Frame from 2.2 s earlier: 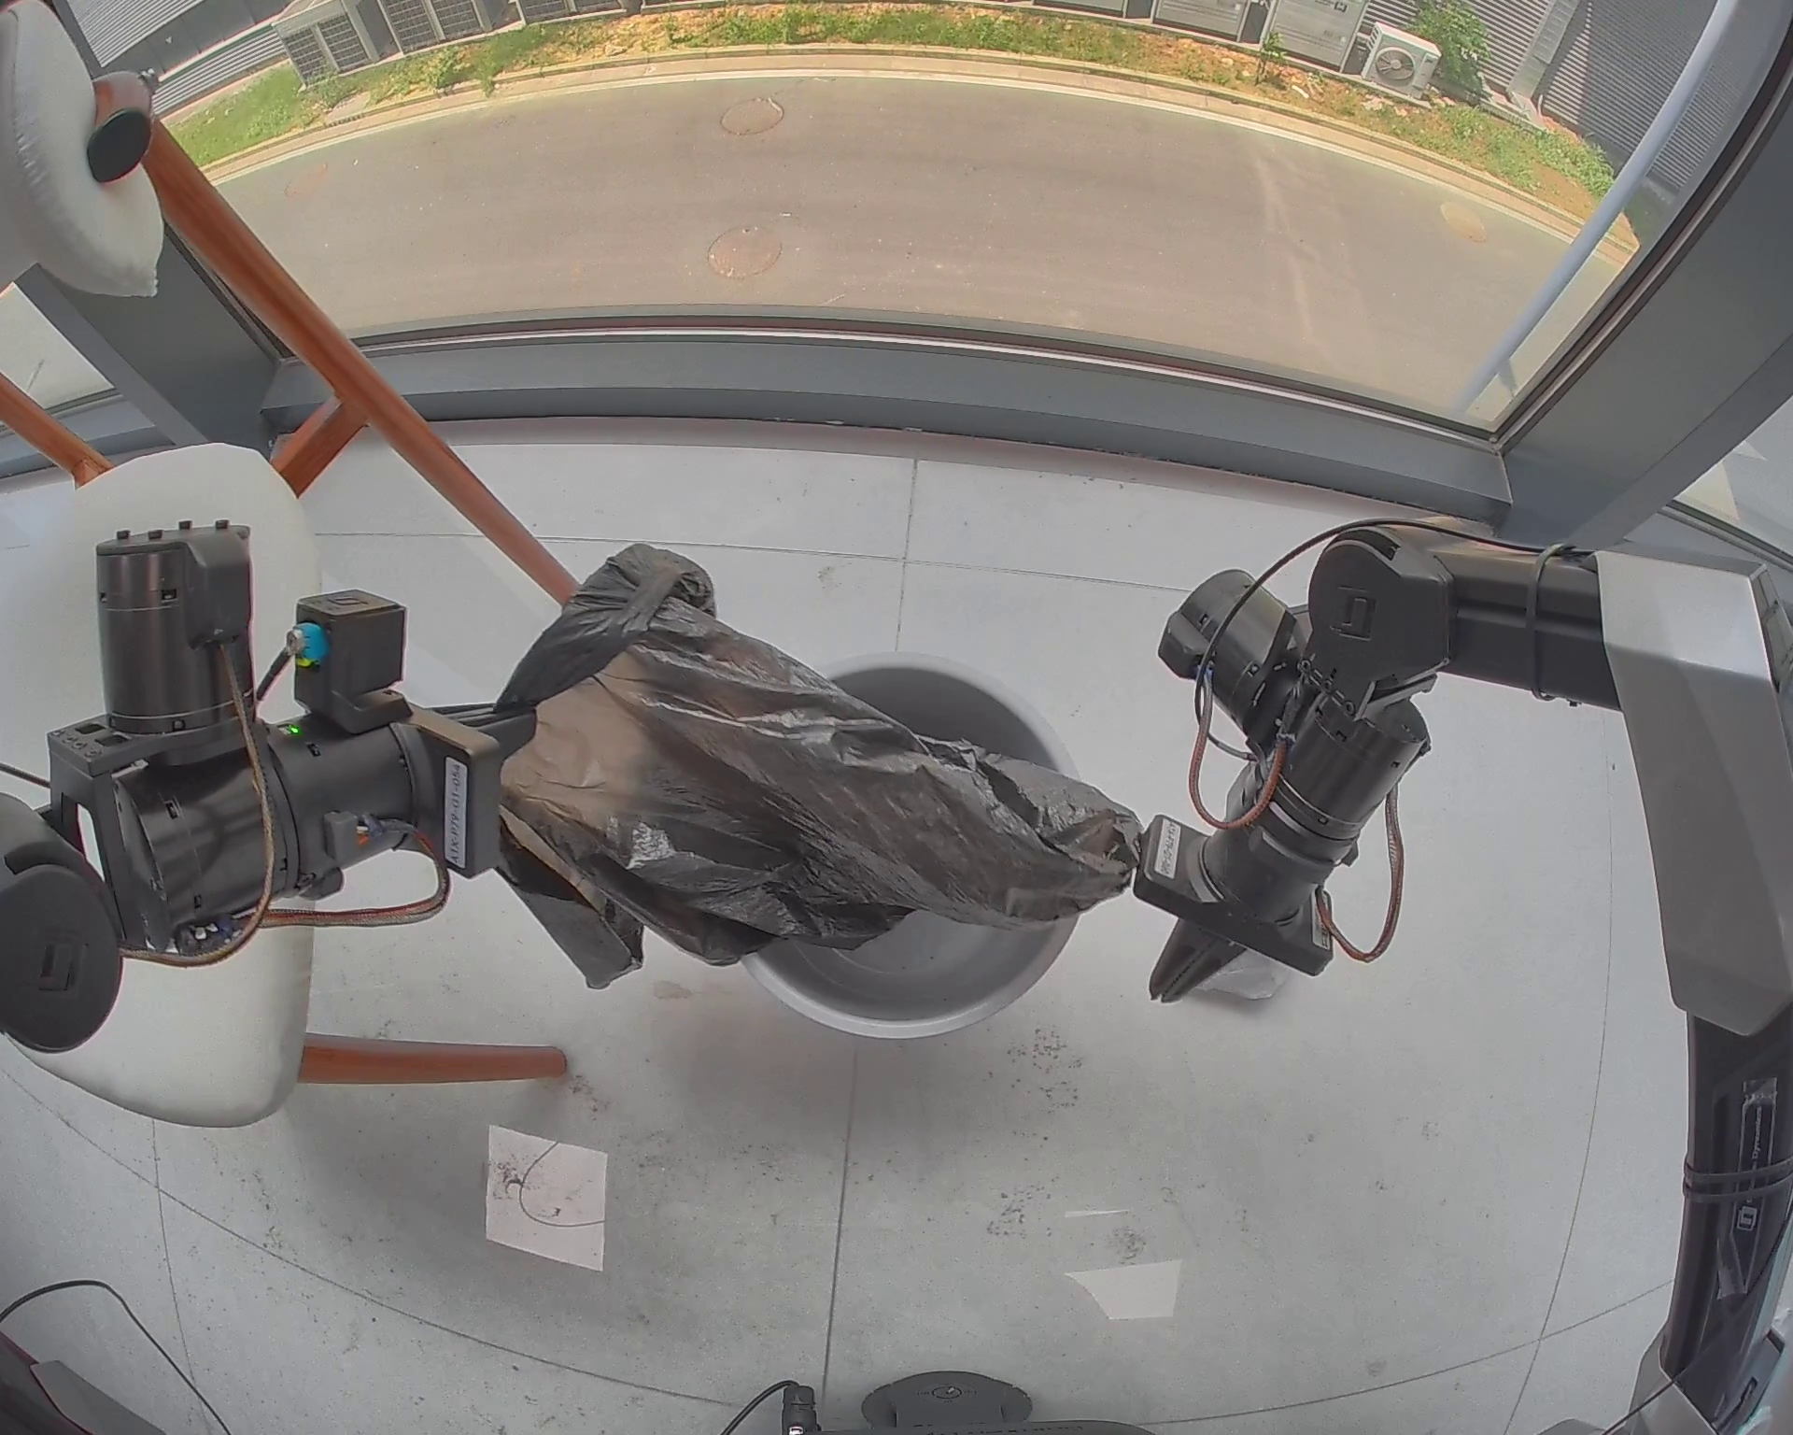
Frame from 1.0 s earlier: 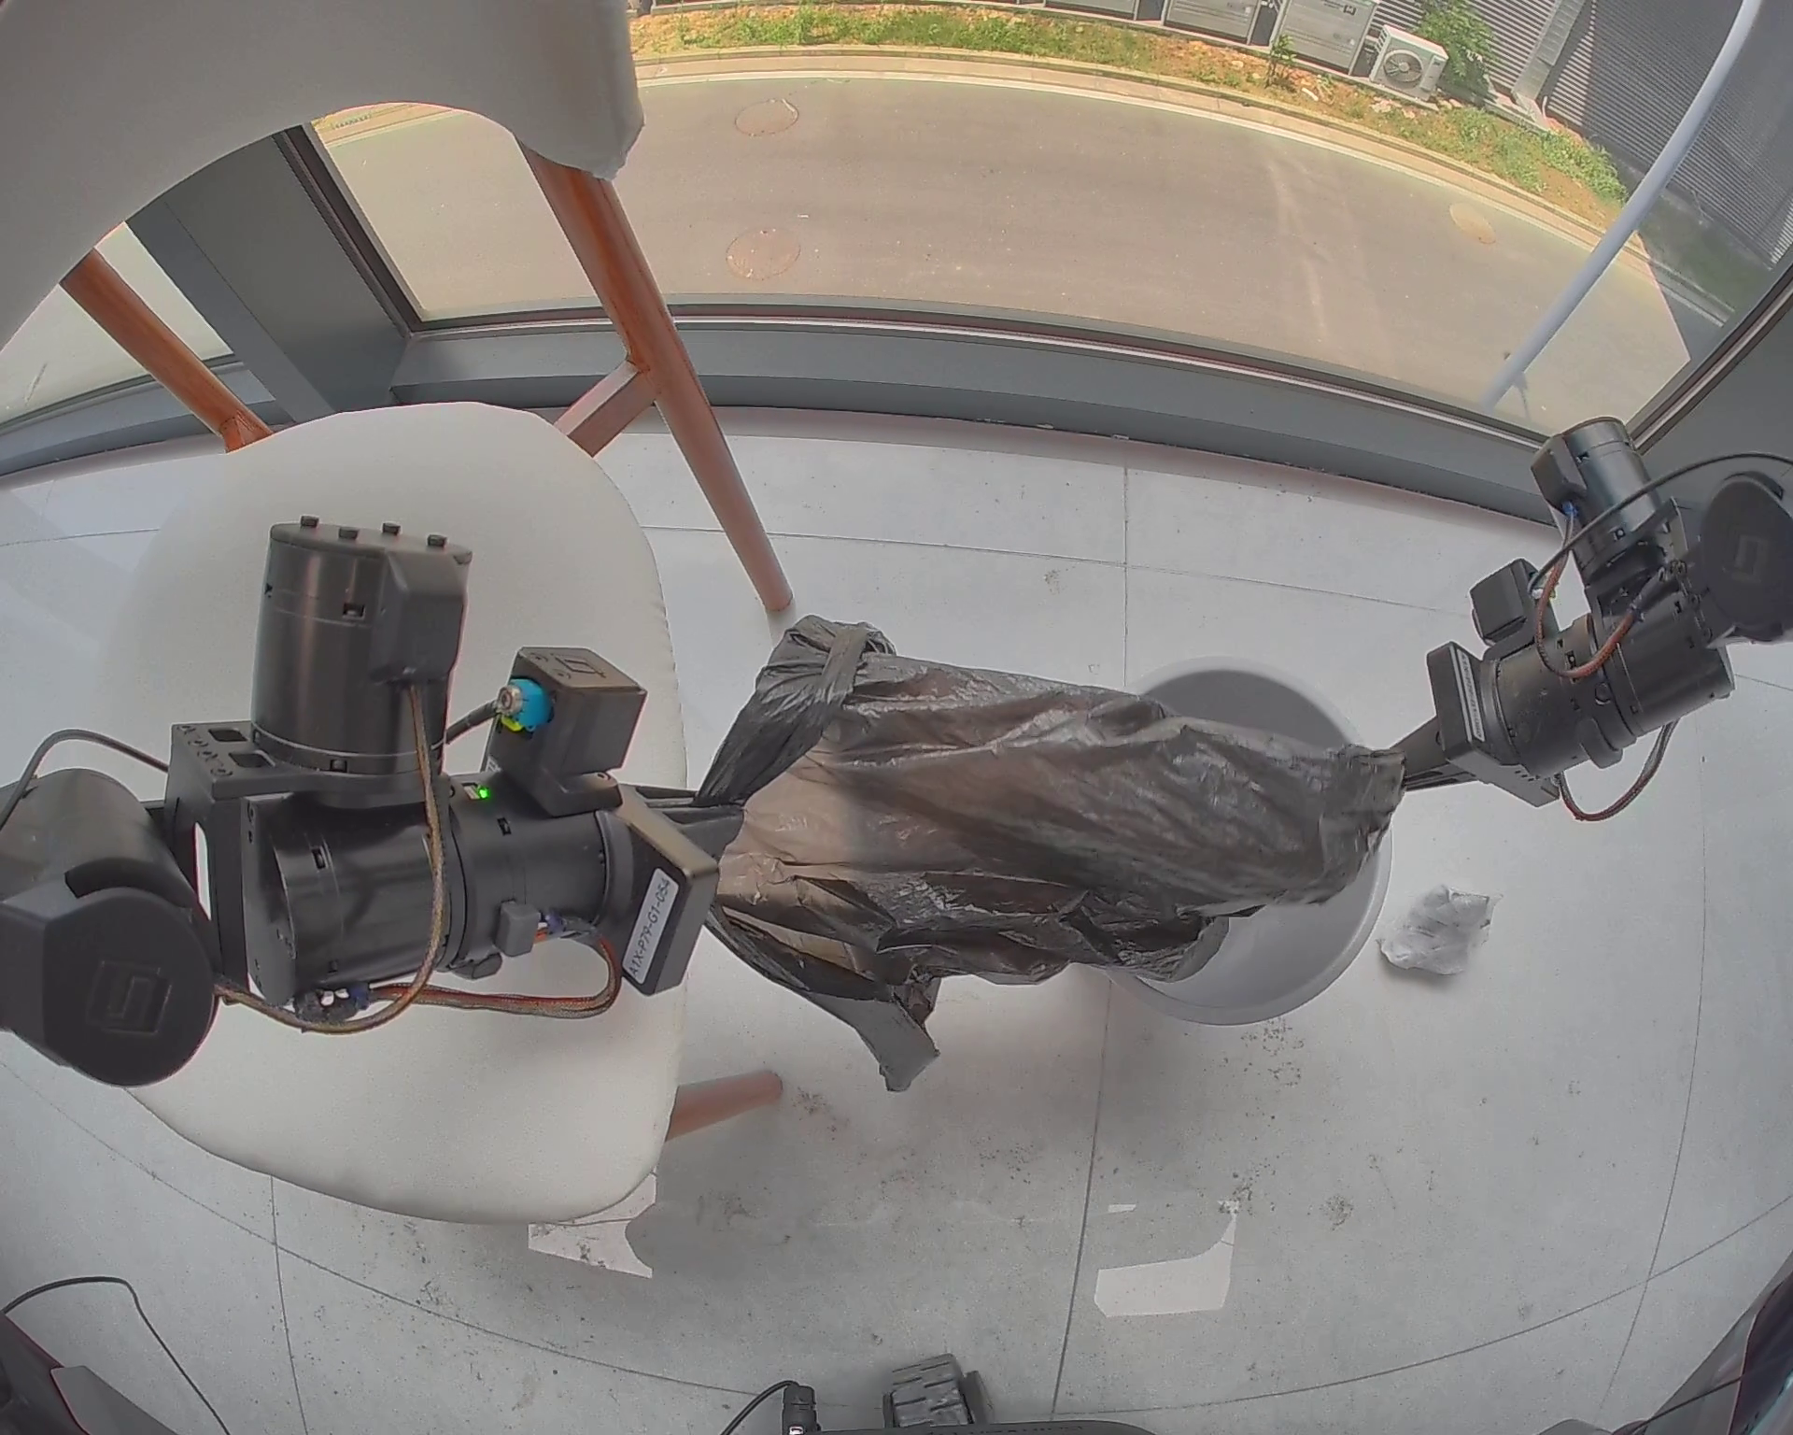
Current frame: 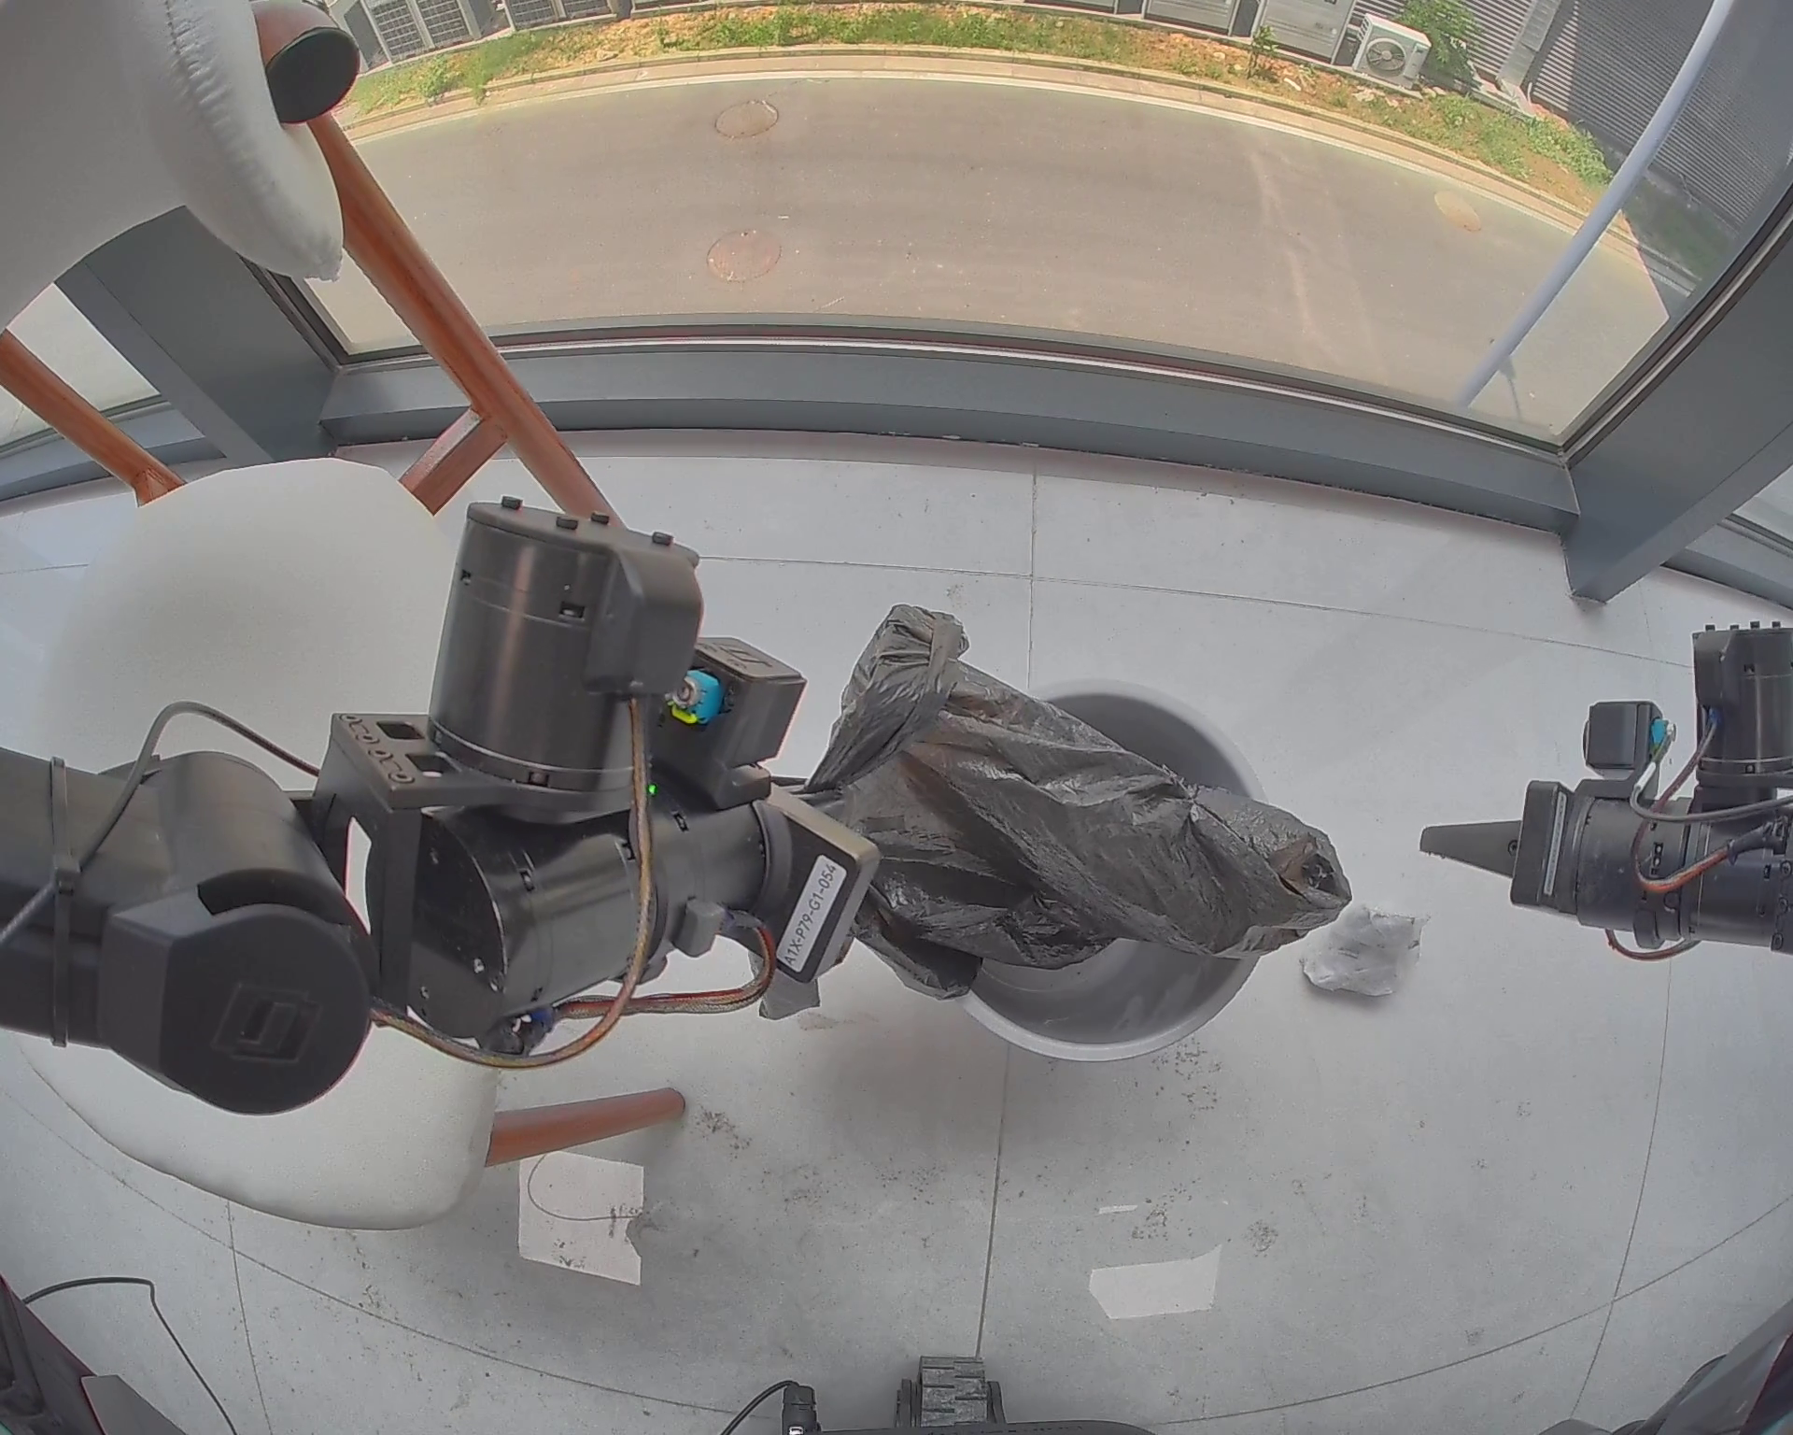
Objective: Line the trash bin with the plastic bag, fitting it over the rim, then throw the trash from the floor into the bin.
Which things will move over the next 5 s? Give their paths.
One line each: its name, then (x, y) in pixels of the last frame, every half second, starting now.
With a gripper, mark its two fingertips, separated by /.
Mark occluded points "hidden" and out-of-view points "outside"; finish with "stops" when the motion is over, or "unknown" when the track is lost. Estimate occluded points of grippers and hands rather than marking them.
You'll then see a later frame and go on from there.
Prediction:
black plastic bag: (1051, 818) (1018, 823) (986, 827) (952, 824) (975, 821) (984, 873) (982, 912) (1007, 901) (1041, 879) stops
robot's left gripper: (826, 804)/(834, 809) (815, 816)/(823, 821) (802, 817)/(811, 822) (816, 825)/(824, 831) (931, 847)/(939, 853) (1021, 933)/(1029, 939) (1097, 1075)/(1103, 1082) (1196, 972)/(1203, 978) (1251, 866)/(1257, 871) (1207, 832)/(1331, 920) (1168, 731)/(1354, 819)
robot's right gripper: (1424, 850)/(1428, 851) (1298, 919)/(1303, 919) (1100, 891)/(1106, 891) (1038, 863)/(1044, 864) (1039, 831)/(1044, 832) (1171, 701)/(1176, 704) (1306, 619)/(1382, 688) (1319, 692)/(1410, 766) (1350, 685)/(1438, 762) (1374, 704)/(1460, 780) (1383, 759)/(1469, 830)

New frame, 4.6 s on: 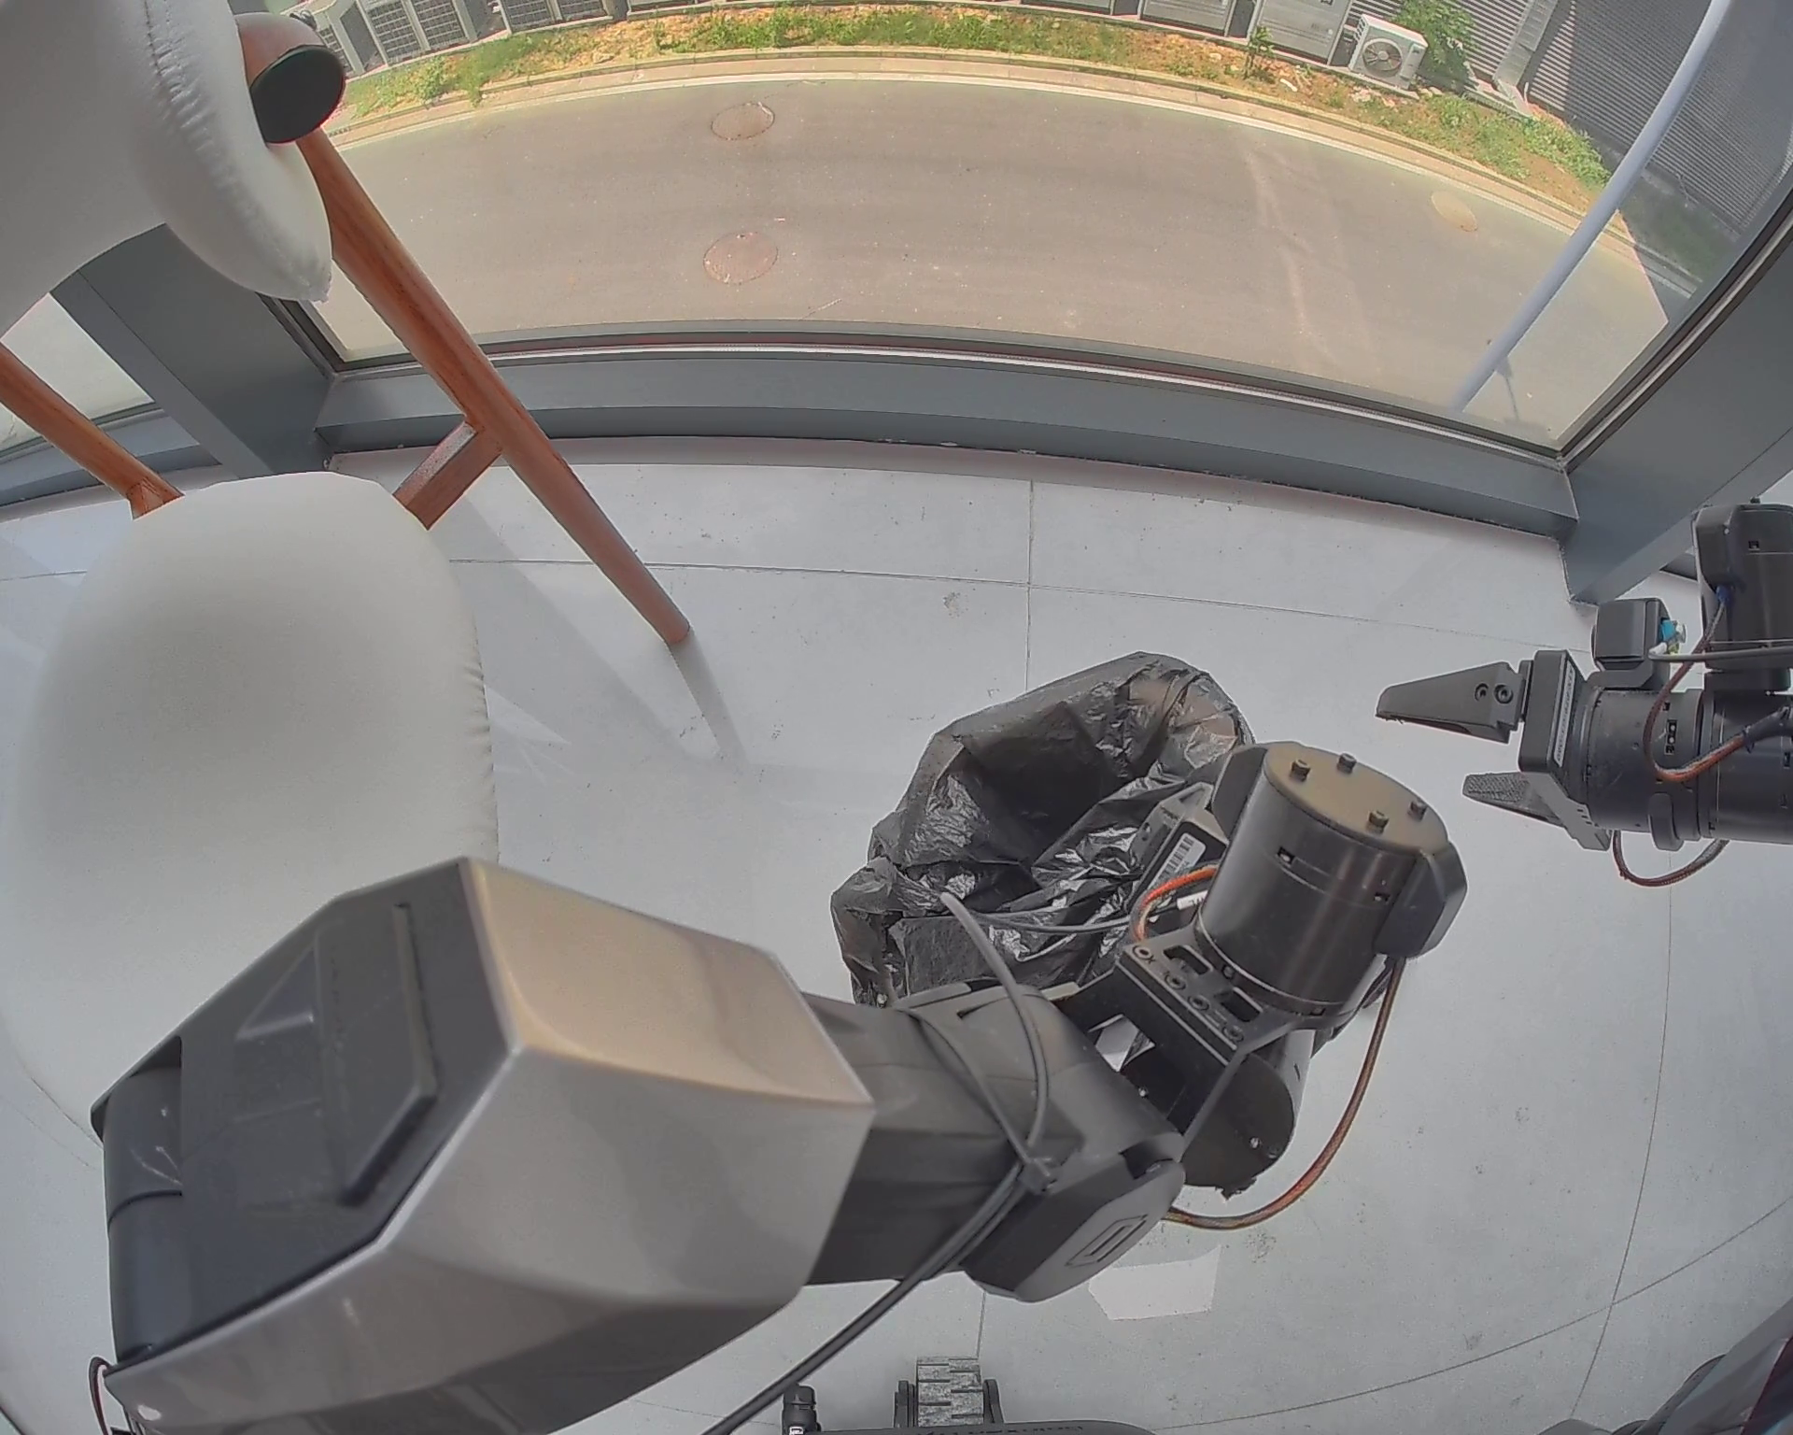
black plastic bag: (1042, 869) (1037, 880) (1038, 882) (1039, 881) (1039, 874) (1079, 855) (1079, 879) (1079, 903) stops
robot's left gripper: (1205, 799)/(1358, 900) (1137, 719)/(1336, 806) (936, 762)/(1197, 838) (791, 787)/(1075, 836) (715, 843)/(1000, 867) (690, 994)/(964, 1063) (884, 833)/(1189, 601) (837, 878)/(1088, 845) (775, 830)/(997, 864) (817, 793)/(1029, 823) (823, 811)/(1028, 846)
robot's right gripper: (1381, 715)/(1466, 790) (1373, 770)/(1460, 839) (1196, 854)/(1302, 908) (1121, 836)/(1228, 899) (1135, 849)/(1141, 852) (1294, 791)/(1299, 794) (1399, 887)/(1404, 888) (1358, 863)/(1363, 864) (1437, 845)/(1511, 877) (1459, 904)/(1543, 937) (1400, 937)/(1481, 947)

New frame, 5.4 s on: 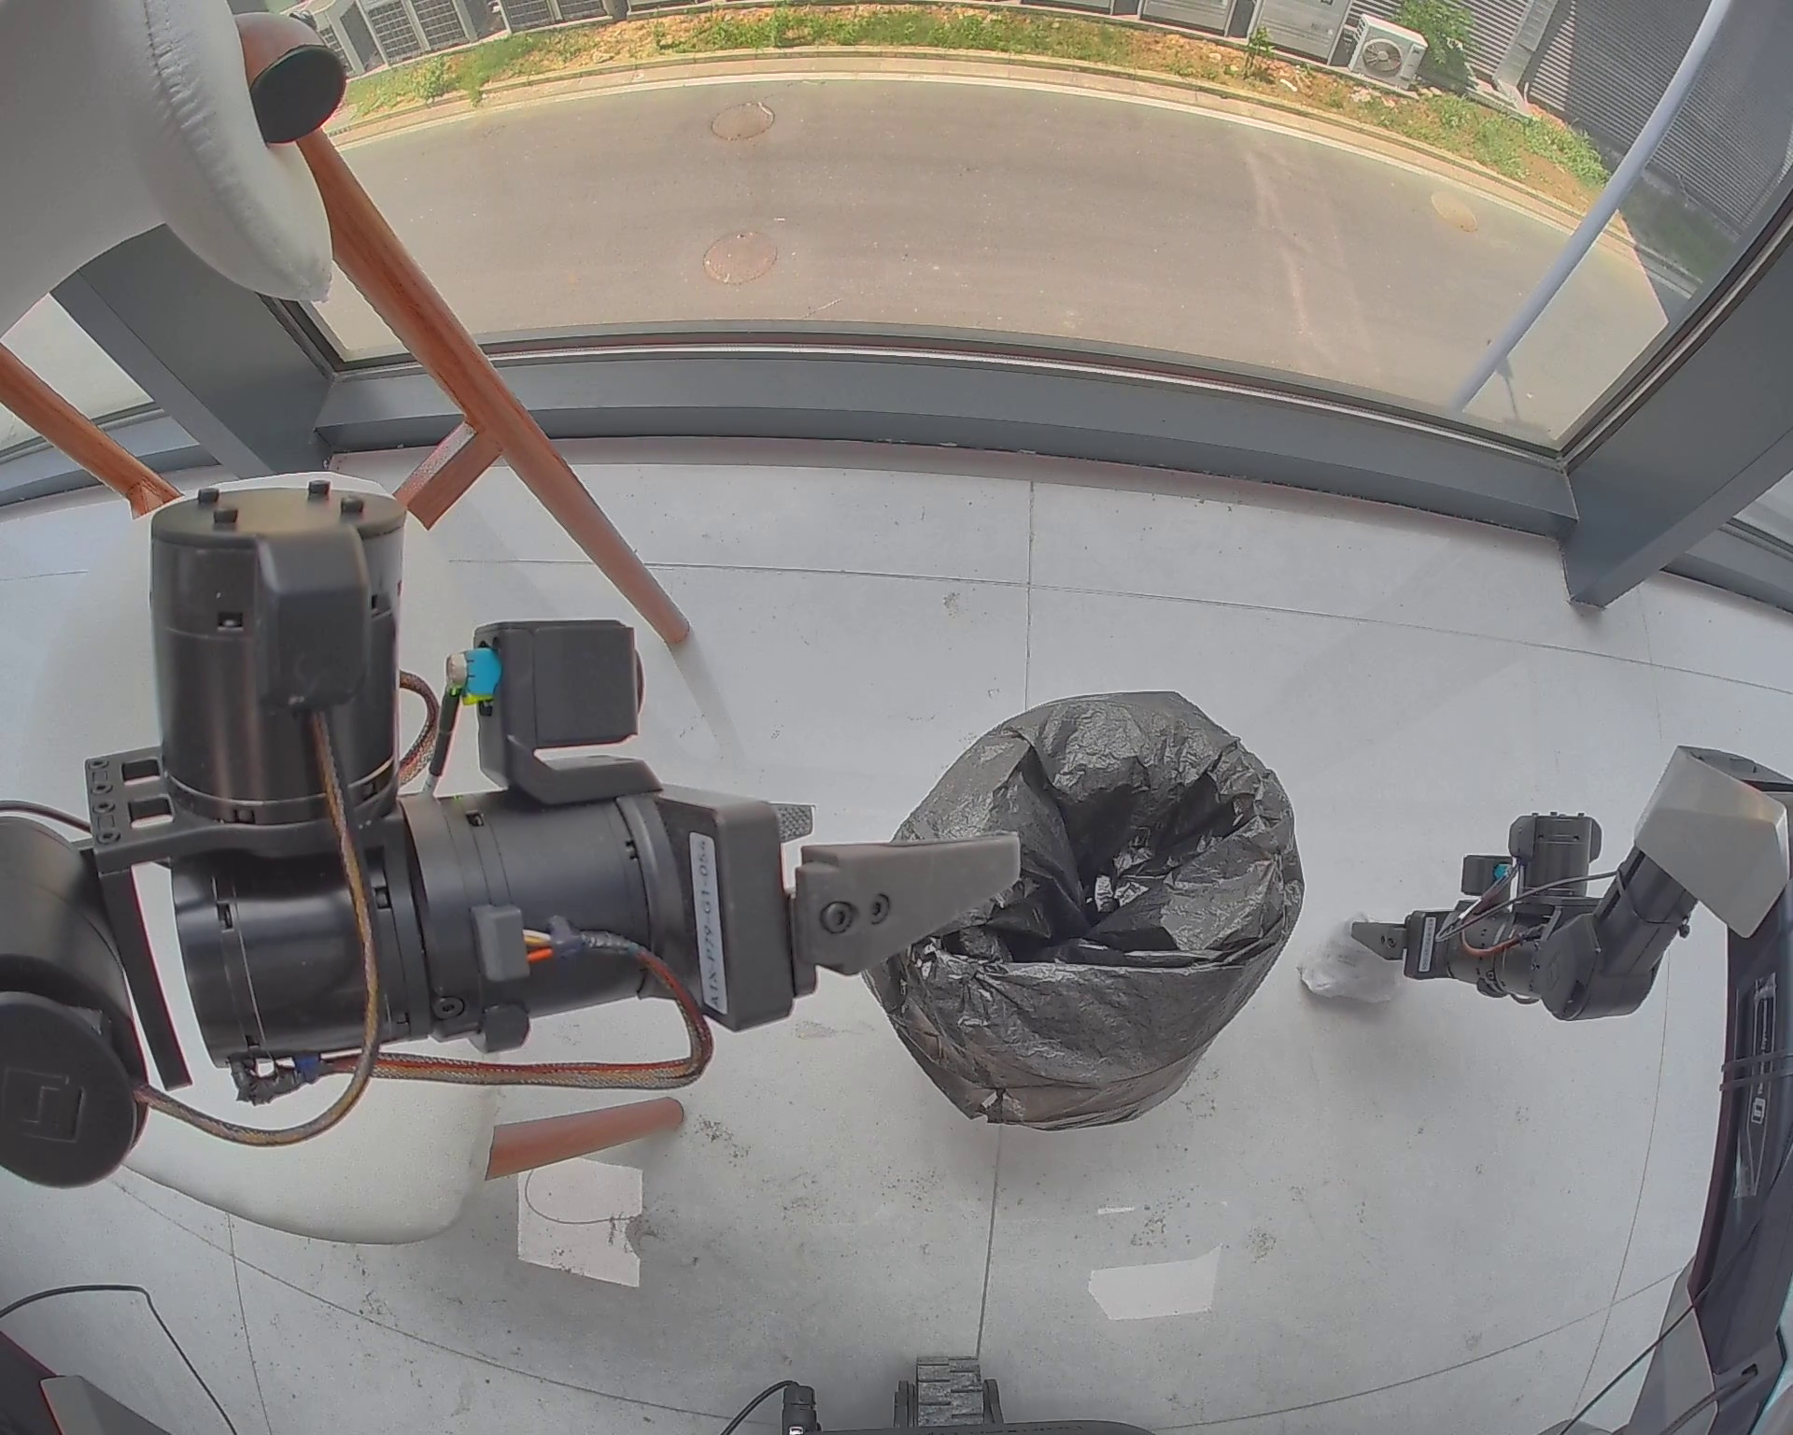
crumpled white paper: (1362, 961) (1350, 953) (1404, 849) (1348, 810) (1292, 770) (1219, 823) (1156, 893) (1105, 919) (1051, 925) stops
robot's left gripper: (810, 824)/(1007, 856) (802, 830)/(996, 861) (781, 832)/(972, 865) (708, 825)/(888, 871) (667, 807)/(840, 846) (662, 814)/(833, 855) (636, 815)/(803, 859) (599, 818)/(761, 859) (422, 862)/(555, 892) (223, 973)/(332, 1021) (141, 1121)/(254, 1211)
robot's right gripper: (1359, 935)/(1439, 935) (1374, 948)/(1391, 947) (1434, 855)/(1440, 856) (1476, 736)/(1482, 738) (1353, 757)/(1358, 758) (1264, 825)/(1270, 826) (1233, 922)/(1240, 921) (1188, 832)/(1283, 831) (1284, 786)/(1376, 796) (1444, 894)/(1521, 862) (1604, 1084)/(1674, 986)

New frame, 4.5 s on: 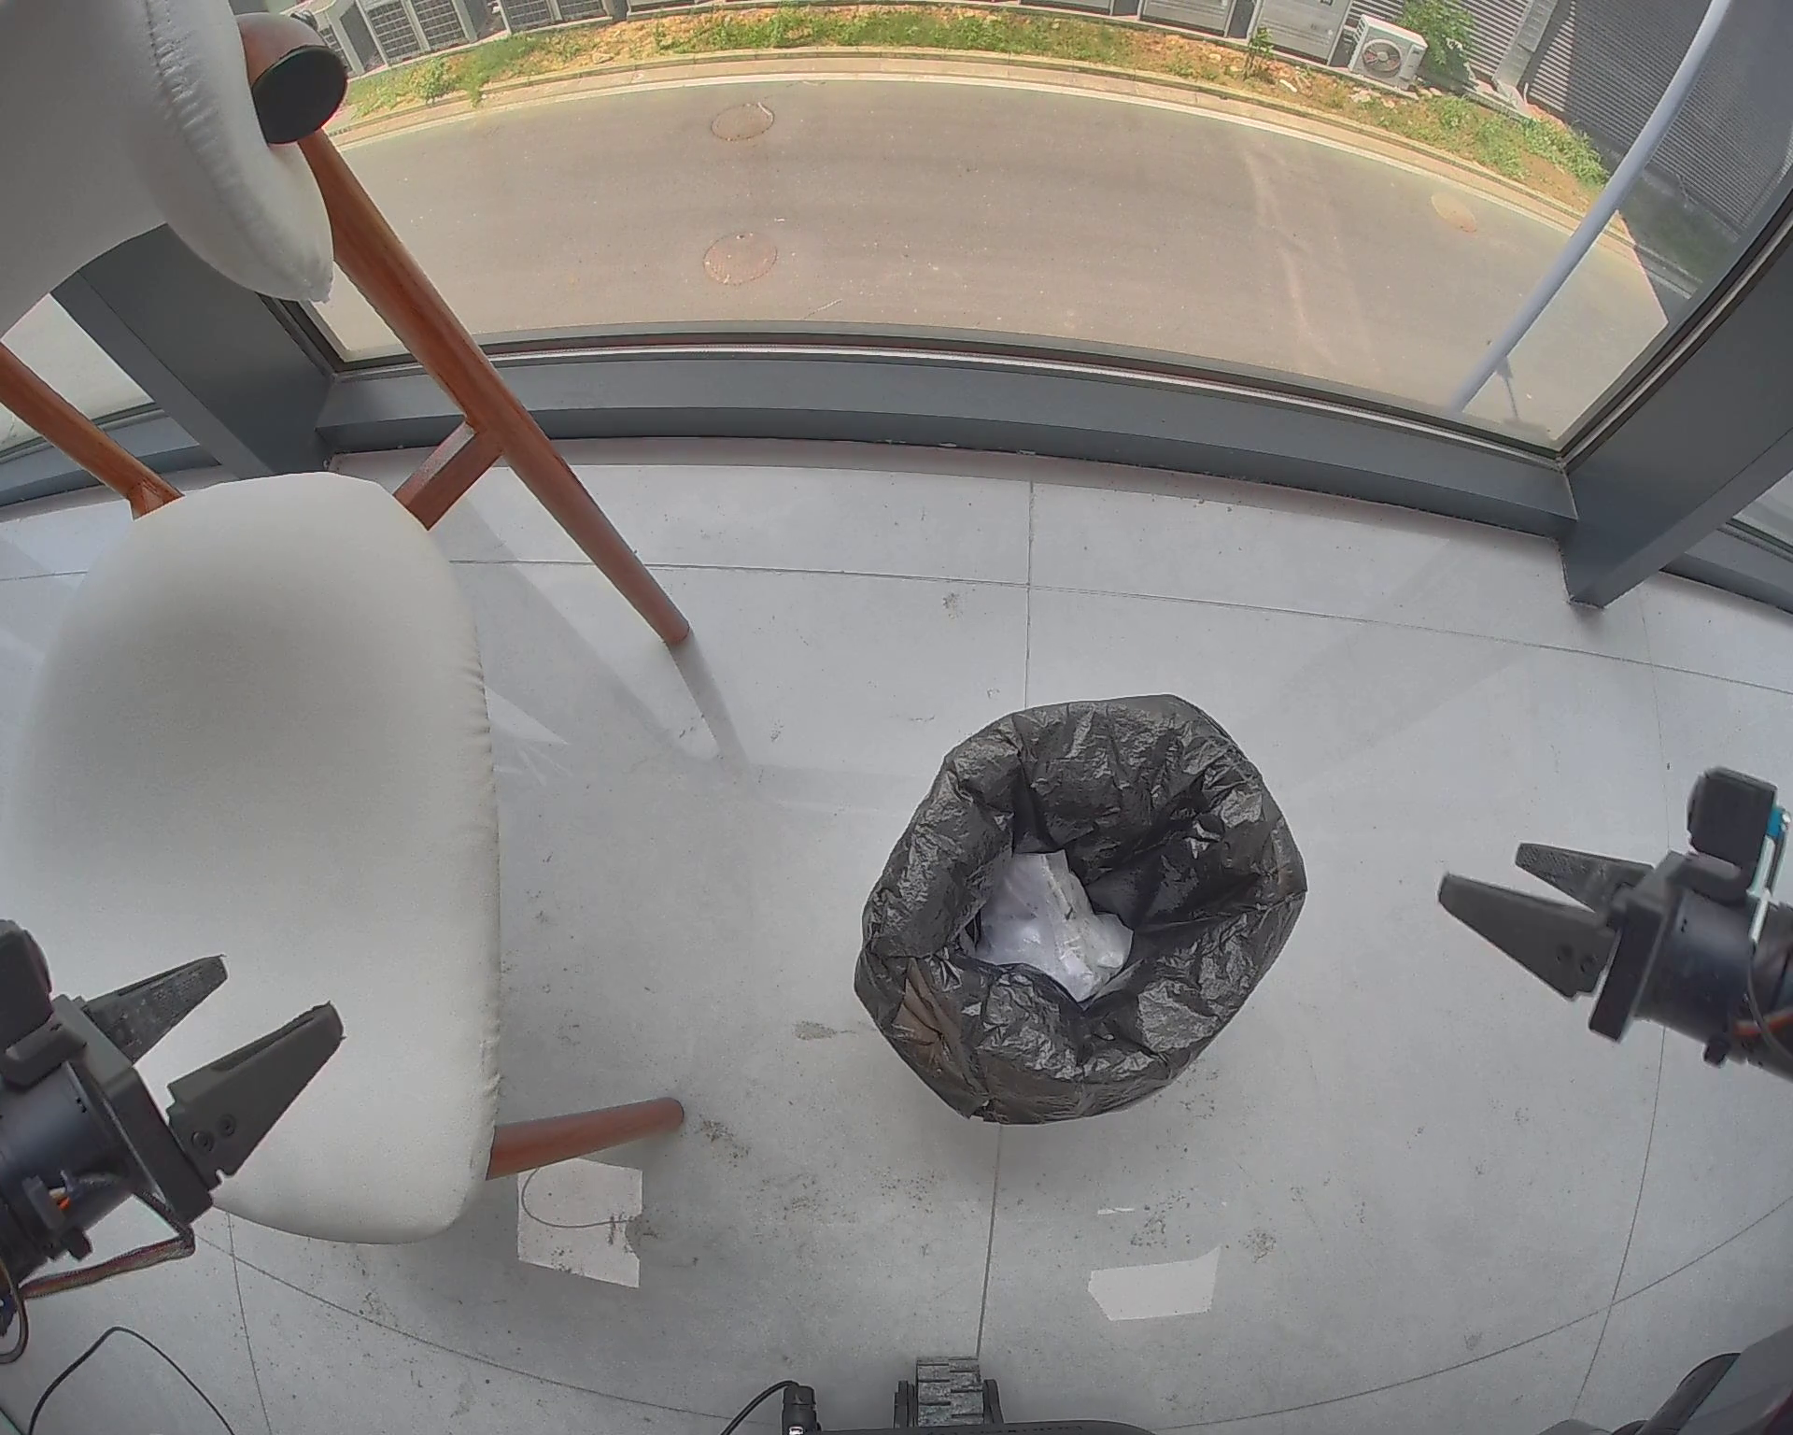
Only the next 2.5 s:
robot's left gripper: (223, 973)/(332, 1021) (141, 1121)/(254, 1211) (133, 1202)/(263, 1291) (108, 1210)/(240, 1285) stops
robot's right gripper: (1444, 894)/(1521, 862) (1604, 1084)/(1674, 986) (1659, 1198)/(1754, 1129) (1658, 1217)/(1752, 1143) (1671, 1206)/(1773, 1135) (1690, 1195)/(1782, 1136)

